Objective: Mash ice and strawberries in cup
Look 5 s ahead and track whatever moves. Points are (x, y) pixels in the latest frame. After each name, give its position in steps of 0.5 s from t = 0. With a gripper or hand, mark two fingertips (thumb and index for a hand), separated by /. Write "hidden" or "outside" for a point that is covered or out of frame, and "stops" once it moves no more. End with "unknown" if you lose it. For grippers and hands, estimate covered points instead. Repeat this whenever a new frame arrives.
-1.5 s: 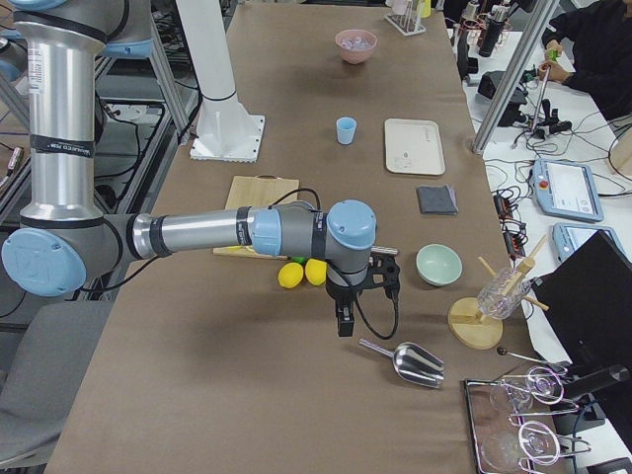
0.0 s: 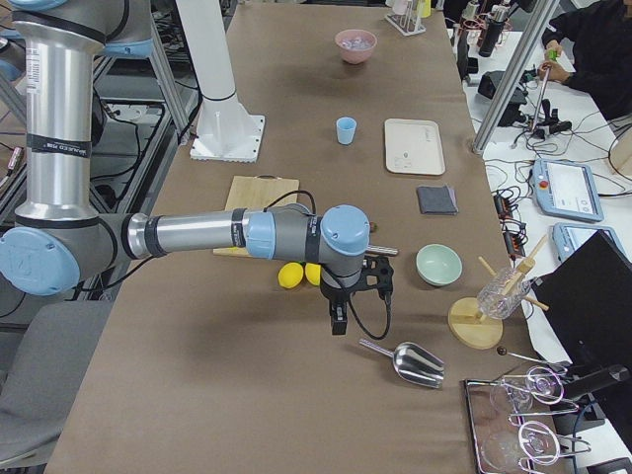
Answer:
robot's left gripper: outside outside/(355, 0) outside/(355, 1) outside/(355, 2) outside/(359, 4) (357, 9)/(358, 18) (350, 23)/(353, 32) (347, 35)/(351, 44) (347, 41)/(351, 50) (346, 44)/(349, 52) (347, 48)/(348, 51)

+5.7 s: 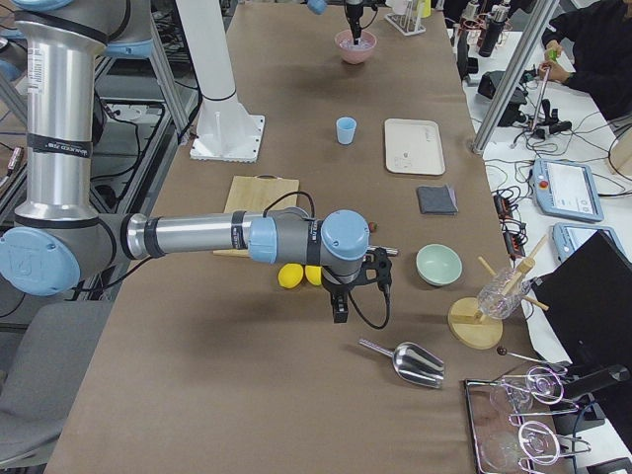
robot's left gripper: (355, 46)/(356, 48) (366, 53)/(366, 55) (356, 85)/(356, 87) (349, 111)/(349, 113) (348, 116)/(347, 121) (360, 98)/(357, 108) (377, 59)/(367, 70) (367, 35)/(358, 45) (349, 33)/(346, 44) (346, 36)/(346, 45) (343, 41)/(345, 50)

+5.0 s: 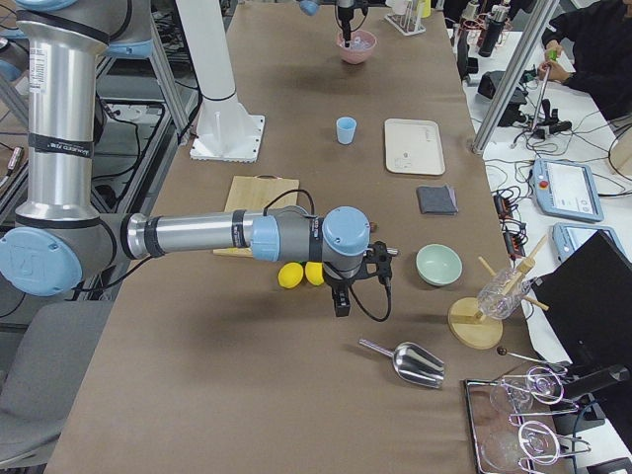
clear ice cube: (347, 44) (346, 44) (345, 44) (349, 47) (358, 54) (358, 70) (353, 92) (348, 115) hidden hidden hidden
robot's left gripper: (343, 42)/(345, 51) (341, 45)/(343, 52) (342, 48)/(342, 51) (344, 47)/(344, 49) (359, 58)/(359, 59) (353, 94)/(353, 96) (350, 115)/(350, 117) (349, 113)/(349, 120) (365, 89)/(361, 98) (375, 59)/(367, 69) (370, 38)/(361, 49)
robot's right gripper: (334, 274)/(339, 308) (333, 274)/(338, 309) (332, 274)/(337, 308) (330, 272)/(335, 307) (327, 273)/(332, 308) (327, 274)/(331, 308) (327, 274)/(331, 308) (326, 274)/(331, 309) (331, 265)/(336, 299) (343, 242)/(350, 274) (351, 224)/(361, 254)

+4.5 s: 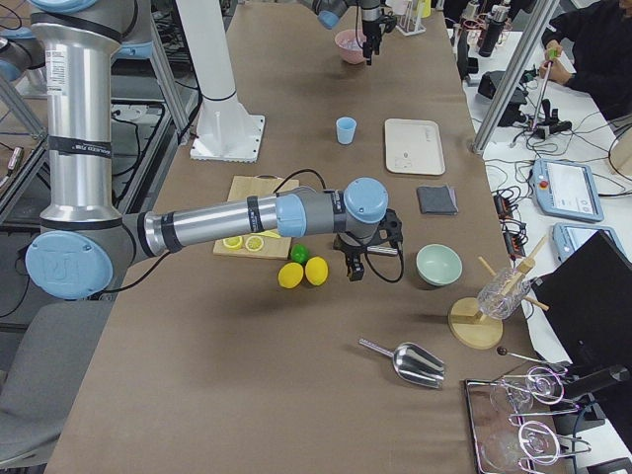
clear ice cube: (357, 41) (357, 41) (357, 41) (357, 41) (357, 40) (358, 43) (361, 53) (362, 65) (355, 85) (348, 105) (345, 118)
hand on the left: (546, 62)/(540, 67) (545, 63)/(539, 69) (545, 63)/(539, 69) (545, 63)/(539, 69) (544, 63)/(538, 69) (544, 63)/(538, 69) (544, 63)/(538, 69) (544, 64)/(539, 70) (546, 67)/(541, 75) (548, 70)/(544, 80) (549, 72)/(545, 83)
robot's left gripper: (375, 59)/(367, 69) (370, 38)/(361, 49) (364, 33)/(354, 43) (361, 35)/(353, 44) (359, 39)/(354, 44) (358, 40)/(355, 42) (368, 41)/(366, 43) (359, 71)/(358, 73) (343, 100)/(342, 102) (343, 117)/(342, 120) (346, 121)/(345, 126)
robot's right gripper: (343, 242)/(350, 274) (351, 224)/(361, 254) (354, 217)/(365, 245) (354, 211)/(365, 240) (354, 210)/(365, 239) (357, 203)/(367, 231) (362, 189)/(371, 216) (367, 185)/(377, 208) (373, 195)/(383, 217) (371, 198)/(382, 218) (369, 206)/(380, 225)

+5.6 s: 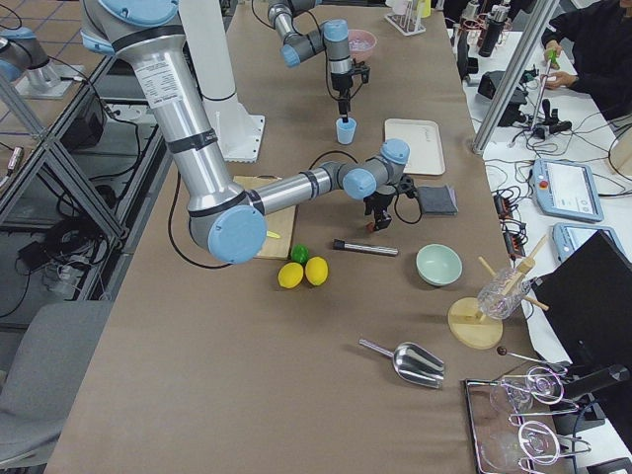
red strawberry: (371, 227) (374, 222) (377, 216) (374, 192) (366, 152) (358, 124) (352, 116) hidden hidden hidden hidden
robot's left gripper: (347, 116)/(344, 127) (349, 115)/(347, 125) (363, 96)/(361, 106) (371, 63)/(367, 73) (367, 42)/(362, 51) (363, 20)/(359, 29) (357, 13)/(353, 22) (357, 13)/(354, 21) (356, 11)/(354, 20) stops
robot's right gripper: (368, 214)/(377, 231) (367, 223)/(373, 233) (374, 209)/(378, 216) (373, 171)/(376, 179) (363, 133)/(365, 140) (349, 109)/(351, 116) (349, 113)/(351, 119) (344, 119)/(347, 129) (353, 125)/(357, 142) (372, 162)/(375, 182) (374, 205)/(374, 226)

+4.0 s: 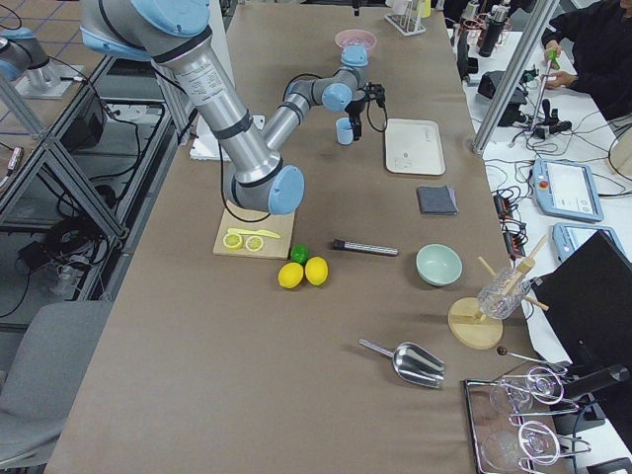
steel muddler with black tip: (365, 248) (365, 248) (365, 248) (366, 246) (370, 237) (373, 229) (376, 208) (373, 147) (368, 96) (366, 80) (364, 82)
robot's left gripper: (356, 11)/(354, 20) (357, 9)/(355, 18) (356, 8)/(354, 16) (356, 7)/(355, 15) (357, 6)/(355, 14) (358, 2)/(356, 10) (358, 2)/(356, 10) (356, 2)/(354, 9) stops
robot's right gripper: (351, 123)/(356, 140) (371, 157)/(374, 177) (374, 202)/(374, 223) (379, 232)/(379, 251) (380, 246)/(380, 259) (382, 250)/(382, 257) (392, 205)/(393, 212) (385, 127)/(388, 134) (376, 81)/(381, 87) (375, 65)/(380, 70) (371, 68)/(375, 73)

